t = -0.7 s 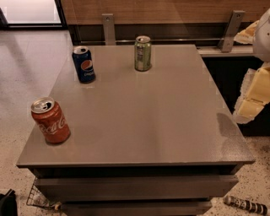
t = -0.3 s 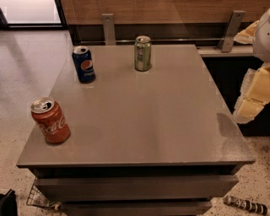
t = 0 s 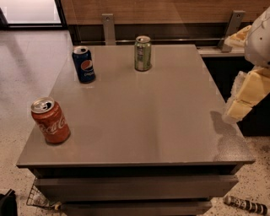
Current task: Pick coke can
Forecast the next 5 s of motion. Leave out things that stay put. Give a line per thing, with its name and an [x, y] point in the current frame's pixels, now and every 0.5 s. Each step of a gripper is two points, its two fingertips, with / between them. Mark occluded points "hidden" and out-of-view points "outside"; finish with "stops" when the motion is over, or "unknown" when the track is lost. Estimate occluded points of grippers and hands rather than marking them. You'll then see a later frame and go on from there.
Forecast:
red Coca-Cola can: [51, 121] [51, 121] [51, 121] [51, 121] [51, 121] [51, 121] [51, 121] [51, 121] [51, 121] [49, 123] [45, 124]
robot gripper: [225, 42]/[225, 119] [199, 54]/[196, 124] [172, 57]/[168, 123] [152, 56]/[147, 121] [147, 57]/[141, 121] [122, 69]/[115, 131] [99, 78]/[93, 136] [80, 85]/[75, 138] [62, 96]/[57, 139] [45, 107]/[41, 139] [39, 111]/[36, 136]

